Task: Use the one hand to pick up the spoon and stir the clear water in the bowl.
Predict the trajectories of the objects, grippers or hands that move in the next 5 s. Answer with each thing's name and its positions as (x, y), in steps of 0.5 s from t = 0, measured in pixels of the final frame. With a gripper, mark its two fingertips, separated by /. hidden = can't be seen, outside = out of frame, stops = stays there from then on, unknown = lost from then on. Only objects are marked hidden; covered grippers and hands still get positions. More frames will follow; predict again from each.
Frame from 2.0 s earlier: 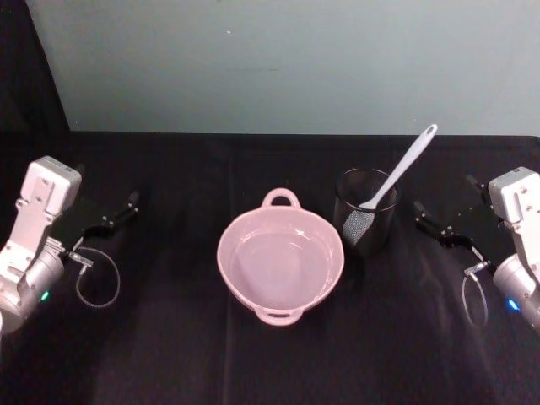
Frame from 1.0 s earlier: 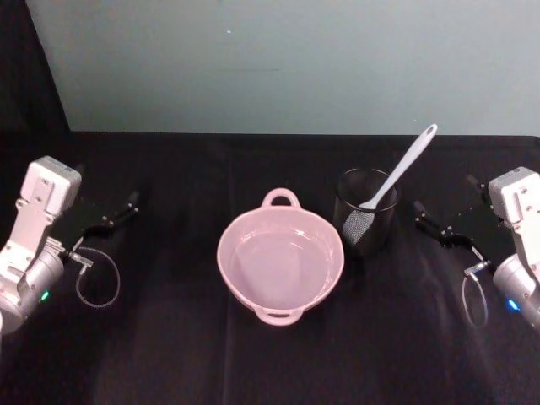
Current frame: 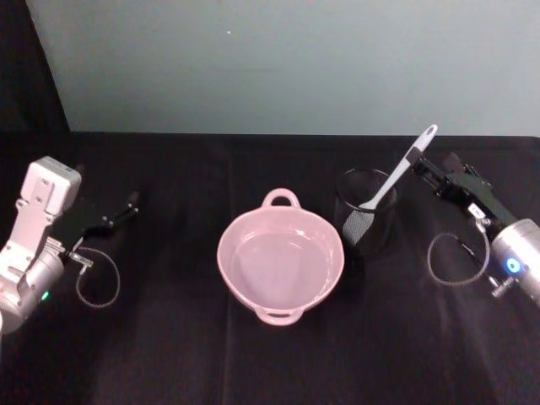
white silicone spatula: (389, 185) (389, 185) (389, 185) (389, 185) (389, 185) (392, 171) (367, 166) (333, 165) (300, 164) (302, 202) (291, 241)
robot's right gripper: (410, 154)/(446, 159) (396, 146)/(429, 155) (395, 146)/(426, 153) (403, 147)/(420, 151) (411, 150)/(415, 152) (413, 136)/(418, 136) (414, 102)/(420, 98) (393, 68)/(399, 65) (302, 110)/(307, 106) (306, 172)/(310, 167) (293, 207)/(297, 202)

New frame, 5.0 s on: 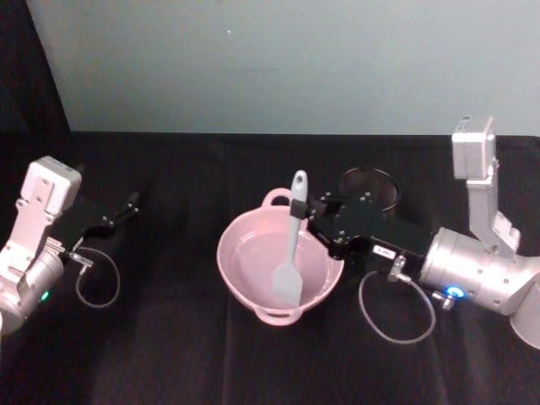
white silicone spatula: (291, 241) (262, 234) (259, 213) (282, 206) (287, 223) (263, 228) (270, 218) (304, 208) (282, 238) (250, 223) (281, 213)
robot's right gripper: (293, 207)/(297, 202) (256, 211)/(260, 206) (252, 177)/(257, 172) (288, 171)/(293, 166) (284, 207)/(289, 202) (250, 211)/(254, 206) (259, 176)/(264, 172) (296, 177)/(302, 172) (273, 204)/(278, 199) (245, 186)/(250, 182) (271, 158)/(277, 154)

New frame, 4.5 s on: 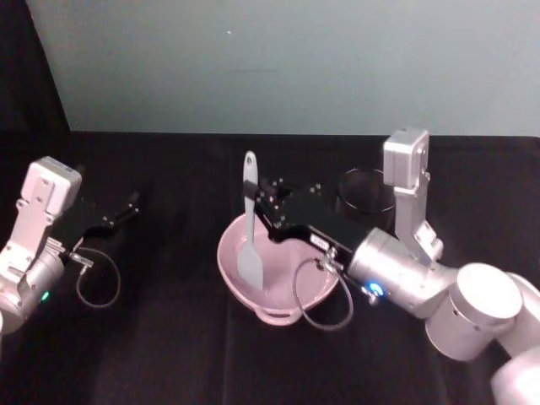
white silicone spatula: (250, 223) (281, 213) (311, 204) (275, 233) (265, 220) (290, 197) (293, 213) (260, 232) (266, 228) (285, 219) (304, 210)
robot's right gripper: (245, 186)/(250, 182) (271, 158)/(277, 154) (308, 173)/(313, 169) (273, 204)/(278, 200) (249, 181)/(254, 177) (283, 160)/(288, 156) (295, 178)/(300, 174) (254, 201)/(259, 196) (245, 170)/(251, 166) (287, 150)/(293, 146) (300, 179)/(306, 175)

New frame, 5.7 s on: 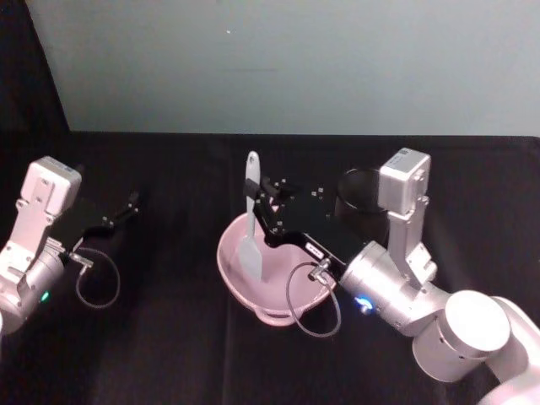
white silicone spatula: (251, 218) (275, 194) (302, 196) (287, 213) (259, 220) (271, 195) (301, 199) (318, 215) (343, 196) (371, 167) (399, 138)
robot's right gripper: (247, 185)/(253, 181) (270, 157)/(276, 154) (314, 157)/(320, 153) (286, 197)/(291, 192) (249, 188)/(255, 183) (267, 162)/(273, 159) (301, 166)/(307, 162) (318, 183)/(324, 179) (330, 188)/(336, 184) (369, 132)/(375, 130) (418, 94)/(425, 94)

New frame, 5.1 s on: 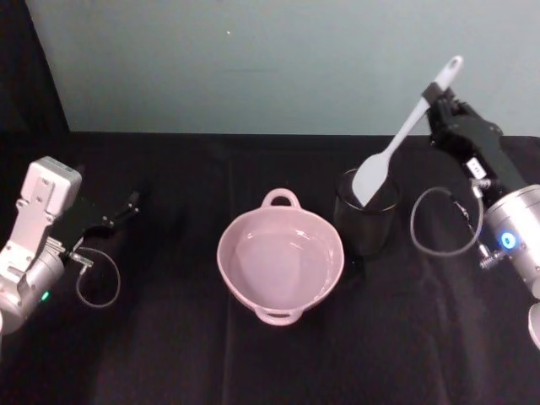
white silicone spatula: (404, 132) (405, 138) (405, 146) (398, 165) (390, 178) (387, 184) stops
robot's right gripper: (431, 90)/(437, 91) (446, 95)/(451, 98) (435, 108)/(440, 111) (425, 131)/(430, 133) (414, 147)/(419, 149) (410, 151)/(415, 153) (409, 150)/(417, 153) (399, 144)/(424, 155) (398, 139)/(438, 152) (417, 152)/(465, 156) (461, 174)/(517, 169)

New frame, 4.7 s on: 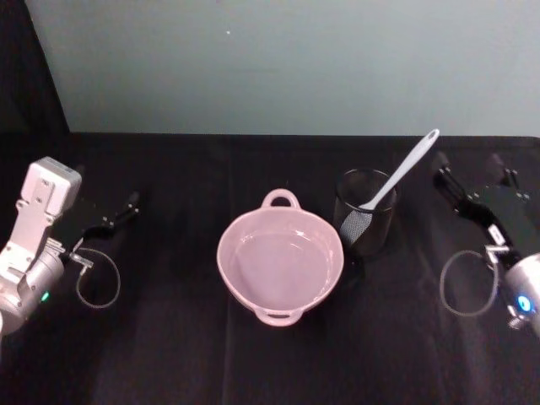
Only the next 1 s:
robot's right gripper: (436, 160)/(488, 159) (463, 186)/(519, 179) (462, 195)/(516, 191)

